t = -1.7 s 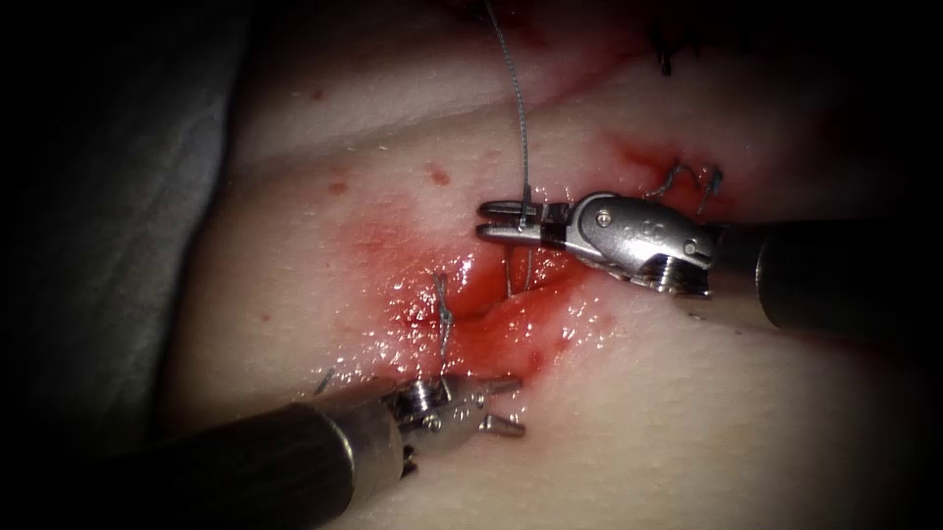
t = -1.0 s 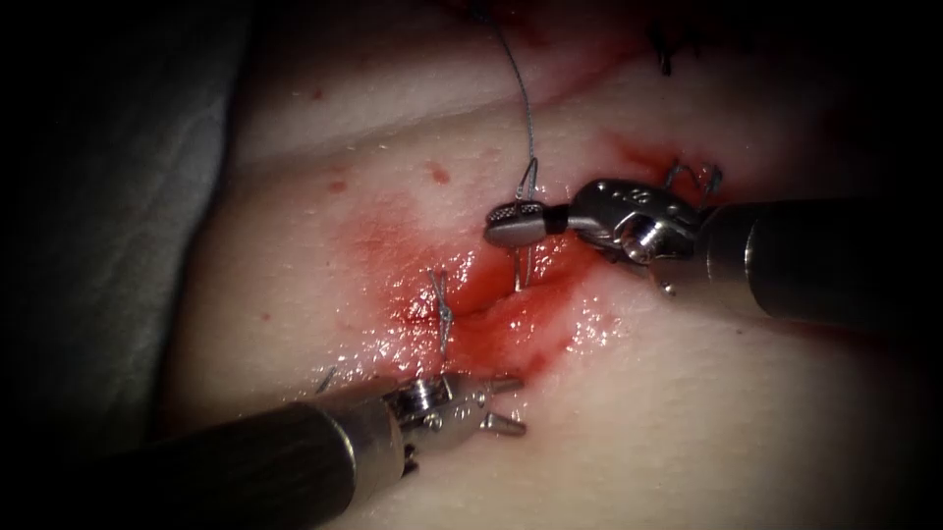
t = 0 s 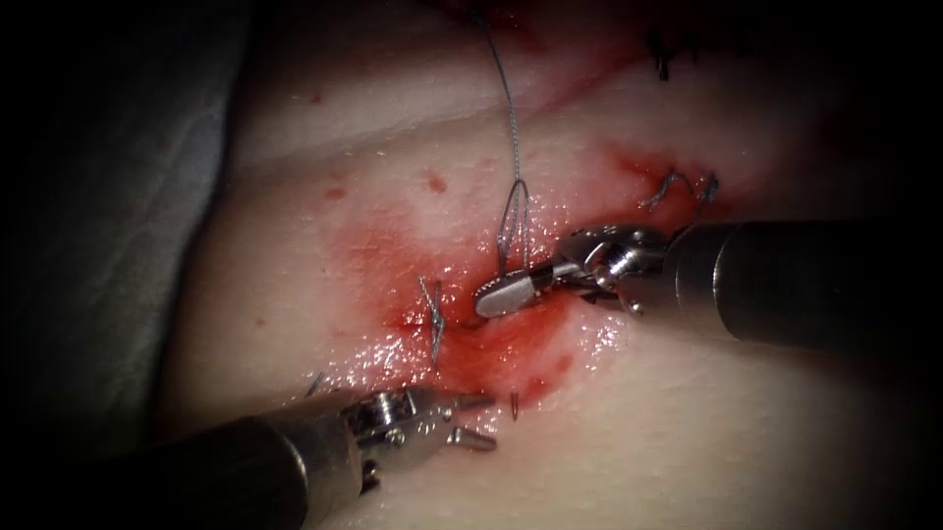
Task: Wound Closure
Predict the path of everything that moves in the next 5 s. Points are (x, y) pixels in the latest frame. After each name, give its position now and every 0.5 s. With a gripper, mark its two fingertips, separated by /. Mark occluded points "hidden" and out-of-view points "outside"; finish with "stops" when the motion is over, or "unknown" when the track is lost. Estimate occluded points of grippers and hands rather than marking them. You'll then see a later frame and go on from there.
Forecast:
curved suture needle: (510, 339) (509, 319) (508, 300) (510, 299) (507, 311) (522, 370) (523, 423) (513, 456) (481, 475) (404, 416) (379, 382)
long blue suture thread: (516, 175) (522, 180) (528, 185) (529, 185) (529, 188) (533, 197) (548, 184) (551, 181) (545, 190) (506, 248) (488, 304)
left gripper: (494, 399)/(495, 445) (497, 381)/(497, 430) (500, 362)/(500, 415) (532, 347)/(535, 380) (536, 355)/(542, 375) (551, 403)/(553, 421) (542, 467)/(544, 486) (523, 514)/(523, 528) (495, 527)/(495, 528) (426, 483)/(431, 508) (379, 456)/(389, 484)
right gripper: (477, 296)/(476, 311) (522, 282)/(529, 308) (567, 268)/(582, 305) (584, 280)/(604, 318) (614, 231)/(629, 299) (579, 291)/(598, 367) (519, 337)/(545, 417) (502, 317)/(519, 396) (495, 341)/(498, 365) (495, 400)/(494, 413) (456, 464)/(456, 481)

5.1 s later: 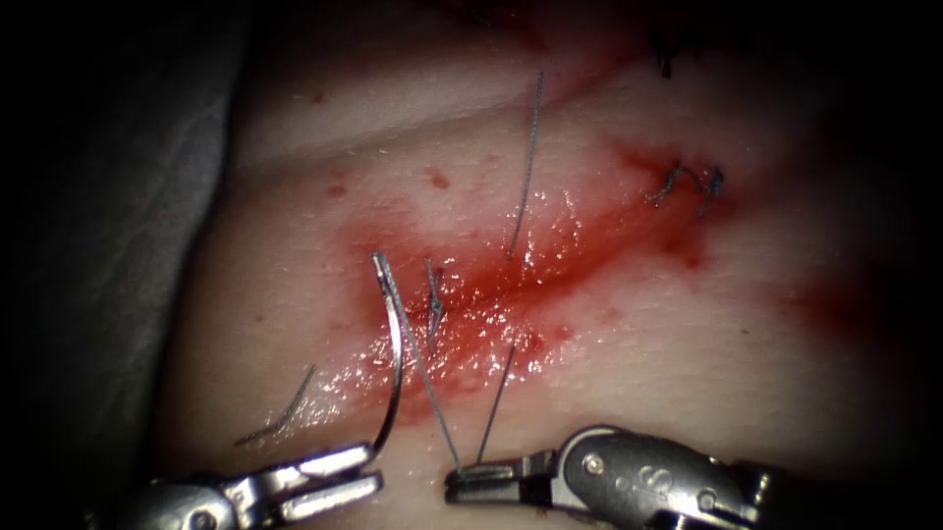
curved suture needle: (377, 377) (323, 349) (268, 321) (232, 304) (221, 303) (172, 288) (169, 287) (183, 303) (206, 317) (221, 325) (239, 349)
long blue suture thread: (486, 315) (458, 278) (430, 240) (410, 224) (404, 238) (363, 194) (359, 195) (364, 197) (371, 197) (378, 198) (385, 213)
left gripper: (371, 452)/(382, 480) (318, 422)/(329, 450) (265, 392)/(276, 420) (229, 374)/(241, 401) (220, 374)/(233, 397) (172, 354)/(184, 377) (168, 352)/(180, 375) (183, 368)/(196, 390) (207, 380)/(221, 404) (224, 387)/(237, 411) (242, 402)/(255, 428)
right gripper: (446, 477)/(446, 495) (459, 416)/(459, 432) (473, 355)/(471, 370) (480, 333)/(478, 347) (480, 370)/(477, 383) (511, 319)/(502, 403) (548, 230)/(529, 296) (518, 204)/(500, 248) (506, 224)/(502, 241) (507, 226)/(505, 238) (519, 208)/(512, 236)

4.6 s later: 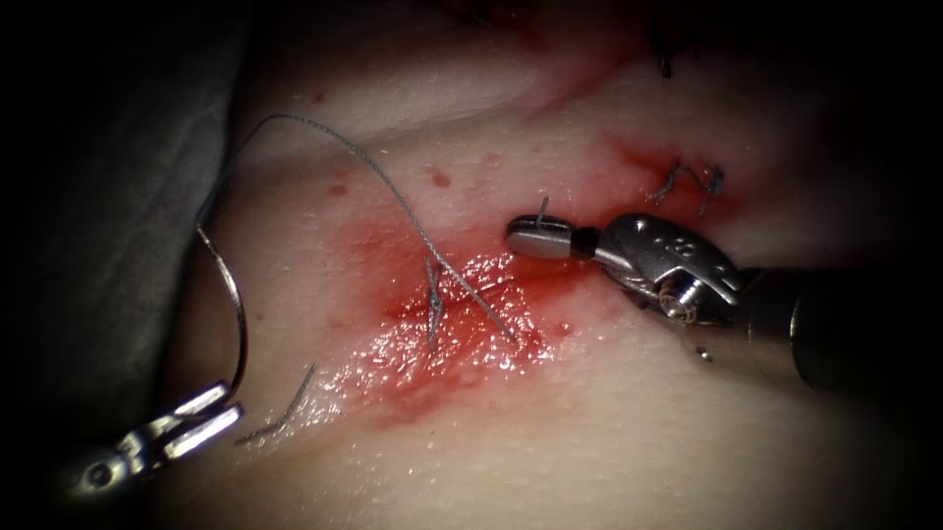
curved suture needle: (224, 327) (243, 354) (262, 382) (278, 405) (285, 413) (292, 421) (289, 423) (281, 422) (272, 420) (276, 399) (291, 371)
long blue suture thread: (379, 199) (387, 217) (394, 236) (402, 249) (406, 242) (409, 235) (410, 234) (408, 237) (406, 239) (417, 240) (437, 241)
left gripper: (227, 389)/(240, 412) (246, 405)/(259, 432) (266, 422)/(278, 451) (277, 420)/(293, 457) (258, 343)/(290, 407) (238, 265)/(287, 357) (240, 245)/(285, 330) (257, 263)/(283, 318) (273, 281)/(282, 306) (292, 272)/(296, 287) (318, 249)/(325, 265)
right gripper: (508, 225)/(505, 237) (522, 203)/(514, 235) (536, 181)/(522, 234) (556, 168)/(538, 237) (600, 189)/(583, 259) (644, 211)/(627, 281) (650, 234)/(635, 309) (629, 259)/(617, 339) (609, 283)/(599, 370) (564, 255)/(558, 313) (503, 208)/(500, 223)

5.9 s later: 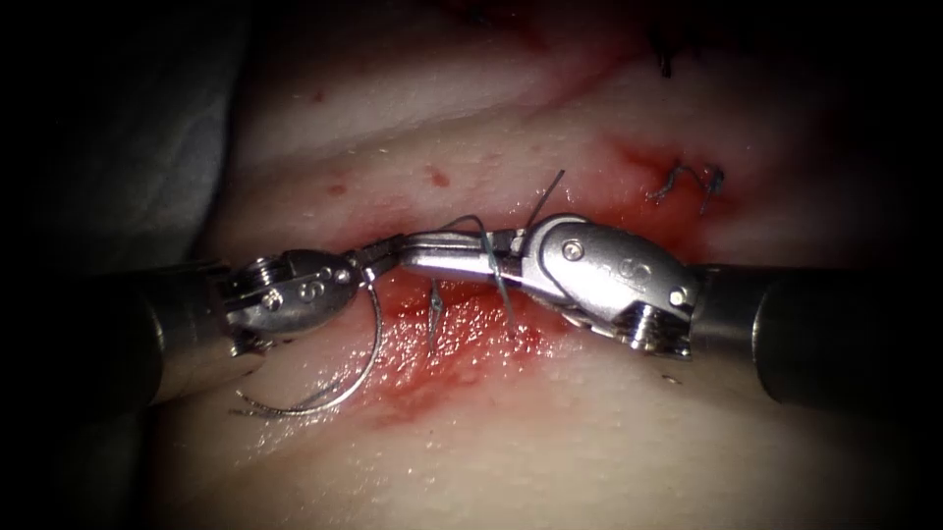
curved suture needle: (329, 361) (323, 388) (316, 347) (319, 261) (329, 194) (328, 232) (328, 269) (327, 306) (361, 315) (383, 306) (378, 287)
long blue suture thread: (482, 249) (496, 257) (496, 270) (488, 273) (486, 275) (496, 278) (506, 281) (516, 284) (528, 282) (536, 266) (541, 257)
left gripper: (405, 238)/(411, 250) (413, 288)/(420, 302) (424, 267)/(431, 283) (430, 199)/(436, 215) (438, 150)/(442, 166) (445, 204)/(449, 218) (451, 258)/(457, 269) (458, 312)/(464, 321) (489, 308)/(497, 317) (511, 272)/(519, 281) (510, 239)/(518, 250)
right gripper: (402, 238)/(399, 258) (443, 175)/(416, 259) (461, 203)/(437, 281) (437, 245)/(427, 325) (421, 277)/(423, 359) (435, 268)/(434, 346) (448, 260)/(444, 334) (461, 252)/(455, 321) (497, 240)/(474, 299) (520, 216)/(493, 256) (531, 211)/(509, 235)

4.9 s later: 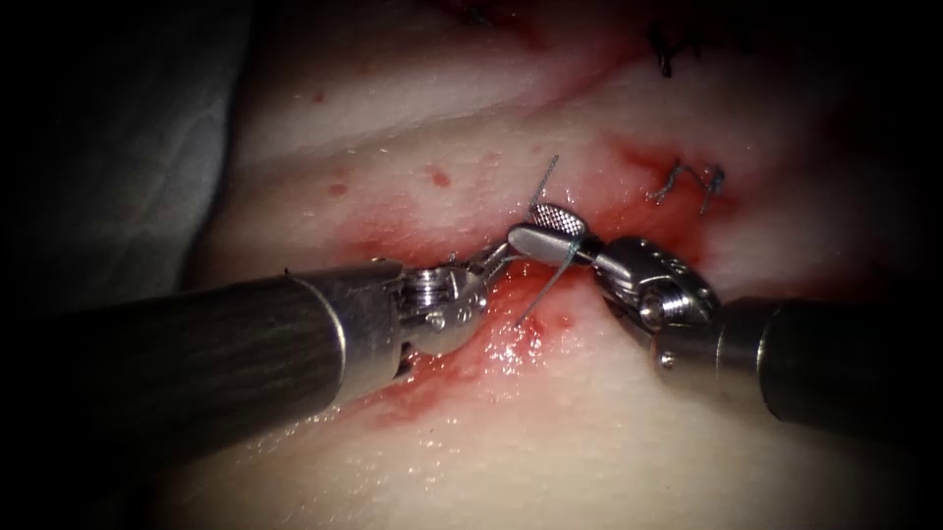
curved suture needle: (377, 287) (381, 282) (373, 271) (360, 210) (347, 150) hidden hidden hidden hidden (305, 199) (305, 277)
long blue suture thread: (541, 258) (541, 253) (534, 241) (516, 249) (497, 257) (499, 242) (502, 226) (500, 233) (498, 241) (498, 253) (497, 288)
left gripper: (510, 240)/(517, 250) (509, 238)/(517, 248) (497, 236)/(504, 248) (480, 181)/(486, 193) (463, 125)/(468, 137) (468, 61)/(473, 69) (476, 0)/(480, 5) (471, 0)/(476, 6) (455, 35)/(461, 45) (414, 164)/(418, 180) (413, 239)/(418, 255)
right gripper: (530, 211)/(508, 236) (530, 205)/(512, 223) (511, 188)/(508, 195) (499, 245)/(495, 253) (488, 302)/(483, 312) (493, 336)/(487, 348) (500, 367)/(493, 380) (494, 388)/(487, 401) (500, 404)/(487, 433) (532, 397)/(503, 477) (474, 285)/(466, 306)

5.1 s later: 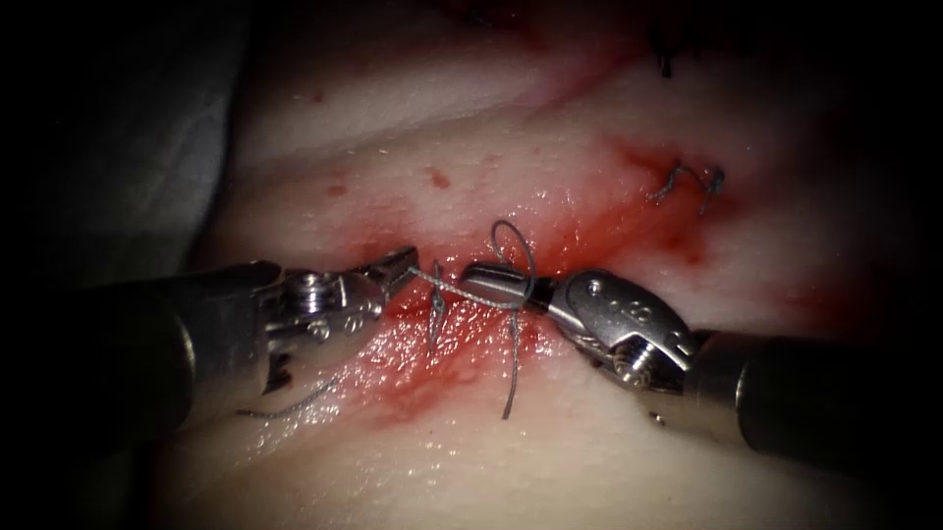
curved suture needle: (305, 287) (316, 266) (327, 244) (337, 230) (331, 229) (315, 246) (293, 332) (284, 422) (288, 482) (293, 504) (299, 511)
long blue suture thread: (497, 293) (501, 298) (506, 303) (511, 305) (509, 308) (500, 311) (490, 333) (485, 361) (484, 380) (489, 380) (488, 368)
left gripper: (413, 249)/(418, 265) (430, 233)/(435, 249) (447, 217)/(451, 232) (458, 216)/(462, 231) (450, 223)/(453, 239) (436, 242)/(440, 257) (419, 344)/(425, 358) (417, 451)/(424, 463) (424, 515)/(433, 524) outside outside
right gripper: (466, 269)/(461, 283) (475, 302)/(476, 315) (484, 335)/(491, 348) (484, 340)/(517, 371) (474, 354)/(534, 398) (483, 361)/(516, 383) (497, 331)/(507, 341) (503, 279)/(512, 290) (506, 231)/(513, 244) (502, 233)/(507, 248) (494, 206)/(497, 222)

